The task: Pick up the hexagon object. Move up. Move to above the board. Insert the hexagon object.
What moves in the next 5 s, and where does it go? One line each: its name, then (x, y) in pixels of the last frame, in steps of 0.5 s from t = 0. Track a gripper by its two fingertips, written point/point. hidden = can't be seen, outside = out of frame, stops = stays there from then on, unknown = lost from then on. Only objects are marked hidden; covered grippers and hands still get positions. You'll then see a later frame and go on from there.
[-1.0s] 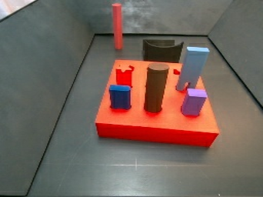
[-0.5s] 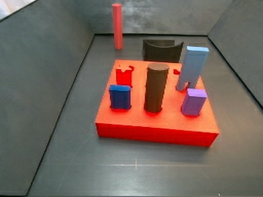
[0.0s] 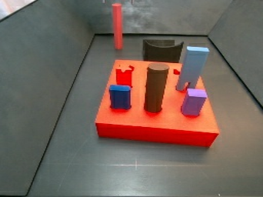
red hexagonal peg: (118, 26) (117, 26) (116, 26) (116, 26) (116, 26) (116, 21) (116, 12) (116, 5) (117, 0) hidden hidden
gripper: (132, 4)/(107, 3) (128, 13)/(105, 13) (128, 18)/(105, 19) (122, 18)/(112, 18) (122, 17)/(112, 18) (122, 13)/(111, 14) outside outside outside outside outside

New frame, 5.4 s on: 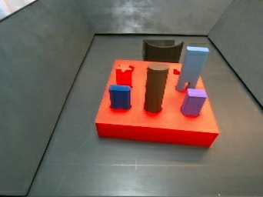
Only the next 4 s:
red hexagonal peg: hidden hidden (127, 7) (134, 9) (133, 18) (129, 28) (126, 36) (126, 40) (125, 43)
gripper: outside outside outside outside outside (135, 18)/(119, 18) (138, 28)/(122, 29) (138, 28)/(122, 28) (135, 35)/(119, 35)

